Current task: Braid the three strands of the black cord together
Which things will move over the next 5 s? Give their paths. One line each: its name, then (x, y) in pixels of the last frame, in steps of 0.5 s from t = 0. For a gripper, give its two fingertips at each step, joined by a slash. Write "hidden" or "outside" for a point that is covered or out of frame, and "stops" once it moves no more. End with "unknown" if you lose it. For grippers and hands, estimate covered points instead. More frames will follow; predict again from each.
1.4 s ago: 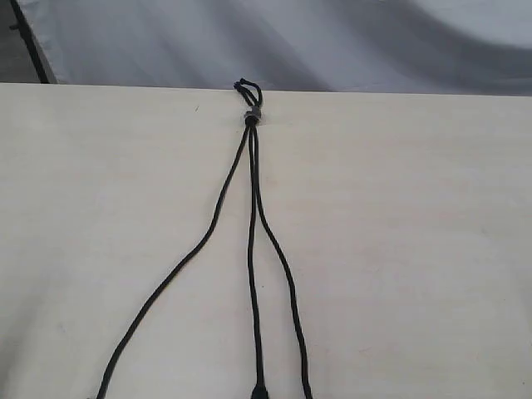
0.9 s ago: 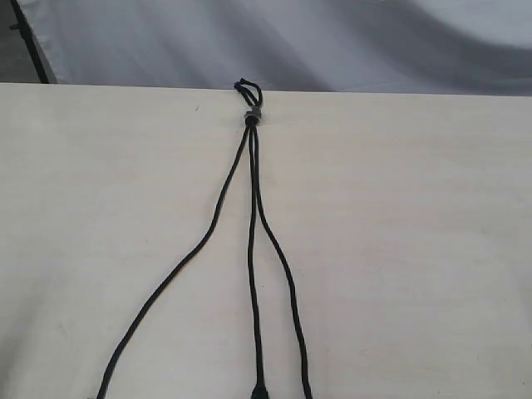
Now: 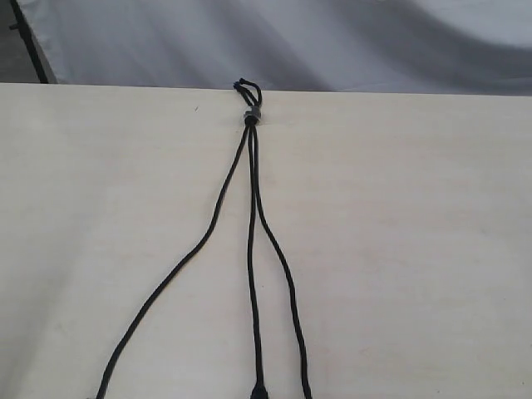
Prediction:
black three-strand cord: (239, 246) (239, 246) (239, 246) (242, 246) (260, 203) (273, 224) (280, 233) (281, 234) (281, 234) (278, 234) (256, 234)
robot's left gripper: outside outside outside outside outside outside outside (139, 166)/(182, 179) (297, 241)/(337, 262) (297, 285)/(325, 302) (259, 229)/(260, 230)
robot's right gripper: outside outside (264, 267)/(266, 266) (245, 329)/(252, 324) (361, 73)/(364, 72) (434, 183)/(435, 182) (405, 221)/(437, 217) (415, 94)/(488, 83) (433, 108)/(507, 88) (431, 103)/(505, 84) (430, 102)/(504, 82)

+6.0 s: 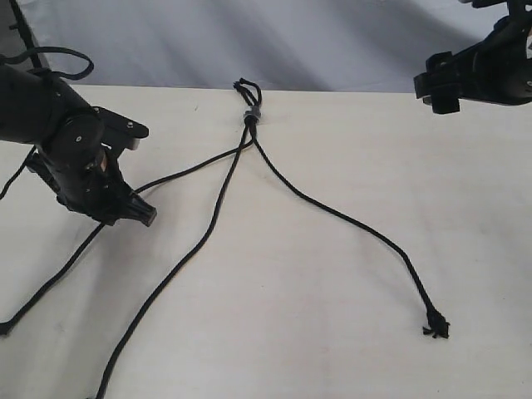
black three-strand cord: (221, 234) (221, 234) (221, 234) (222, 234) (229, 234) (246, 229) (263, 213) (274, 211) (259, 229) (235, 222) (234, 223)
robot's left gripper: (99, 213)/(119, 223) (80, 154)/(124, 176) outside outside outside outside outside stops
robot's right gripper: (425, 94)/(499, 80) (348, 129)/(412, 114) (143, 266)/(200, 224) (140, 263)/(196, 228) (188, 295)/(235, 252) (220, 285)/(236, 274) (265, 176)/(267, 174) (354, 180)/(356, 179) (326, 263)/(328, 262) (266, 215)/(267, 213) (352, 205)/(354, 205)

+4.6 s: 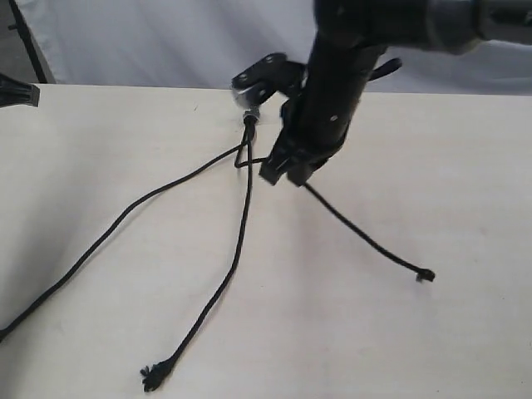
black three-strand cord: (230, 220) (234, 224) (237, 223) (237, 223) (230, 213) (215, 204) (227, 224) (240, 230) (254, 226) (251, 229) (250, 230)
robot's left gripper: outside outside (163, 162)/(170, 165) (214, 287)/(242, 314) (220, 300)/(222, 302) (96, 186)/(98, 188) (113, 235)/(115, 236) (240, 299)/(241, 301) (155, 213)/(157, 215) (132, 232)/(134, 233) (115, 236)/(151, 257)
robot's right gripper: (291, 184)/(292, 182) (354, 206)/(356, 205) (355, 136)/(407, 115) (383, 150)/(437, 135) (380, 146)/(434, 132) (380, 145)/(434, 132) (380, 139)/(434, 126) (380, 138)/(434, 125) (380, 138)/(434, 125) (379, 138)/(434, 125) (287, 190)/(334, 164)

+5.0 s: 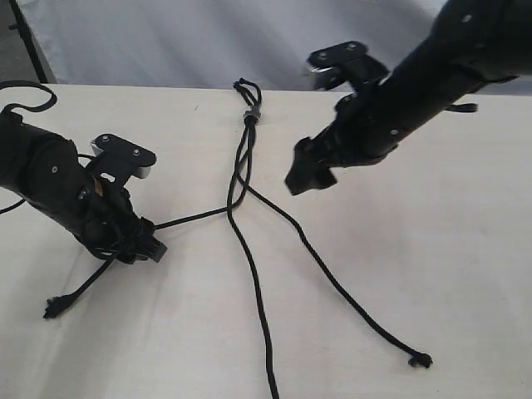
black three-strand cord: (250, 230) (250, 230) (263, 217) (269, 218) (253, 224) (254, 213) (256, 216) (258, 219) (258, 219) (255, 219) (244, 219)
robot's left gripper: (115, 236)/(151, 257) (115, 237)/(151, 257) (111, 243)/(147, 264) (111, 243)/(147, 264) (111, 243)/(147, 264) (111, 243)/(147, 264) (111, 243)/(147, 264) (104, 238)/(141, 259) (248, 213)/(288, 241) (274, 265)/(311, 292) (275, 286)/(278, 288)
robot's right gripper: (287, 190)/(334, 164) (223, 307)/(266, 258) (279, 235)/(280, 233) (333, 237)/(334, 235) (275, 280)/(275, 277) (326, 170)/(327, 168) (332, 219)/(338, 207) (349, 153)/(391, 111) (435, 116)/(497, 81) (433, 113)/(495, 80) (431, 110)/(494, 78)

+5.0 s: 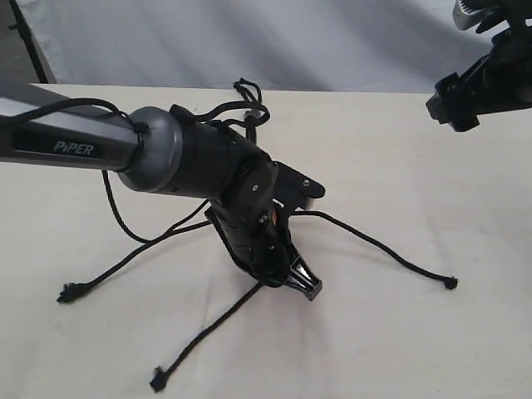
black three-strand cord: (244, 219) (205, 212) (195, 218) (202, 234) (203, 241) (202, 242) (202, 242) (202, 242) (208, 240) (208, 227) (210, 228)
robot's left gripper: (275, 286)/(278, 288) (177, 193)/(178, 195) (161, 255)/(162, 257) (189, 268)/(189, 270) (167, 273)/(168, 274) (156, 250)/(174, 275) (88, 123)/(89, 124) (44, 92)/(45, 93) stops
robot's right gripper: (431, 110)/(494, 78) (430, 108)/(493, 77) (427, 108)/(489, 78) (425, 107)/(488, 78) (425, 107)/(488, 78) (411, 102)/(475, 82) (230, 193)/(282, 144) (152, 352)/(200, 289) (205, 332)/(208, 327) (213, 246)/(214, 243) (260, 260)/(261, 258)

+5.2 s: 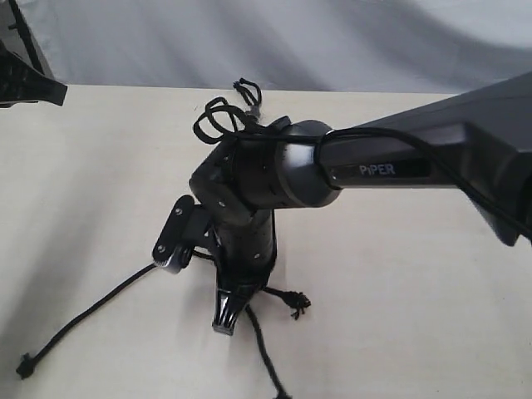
black three-strand cord: (211, 231) (218, 242) (218, 240) (222, 245) (224, 248) (224, 248) (224, 248) (222, 247) (217, 243) (216, 238) (227, 244)
robot's left gripper: (45, 93)/(46, 93) (45, 93)/(46, 93) (45, 93)/(46, 93) (47, 93)/(48, 94) (159, 164)/(159, 164) (232, 306)/(253, 324) (199, 329)/(221, 347) (218, 353)/(221, 356) (204, 320)/(206, 322) (166, 289)/(166, 290) (212, 360)/(213, 362)
robot's right gripper: (247, 294)/(248, 291) (215, 319)/(215, 316) (240, 308)/(241, 305) (250, 351)/(256, 300) (284, 153)/(331, 81) (349, 126)/(414, 66) (348, 120)/(414, 59) stops

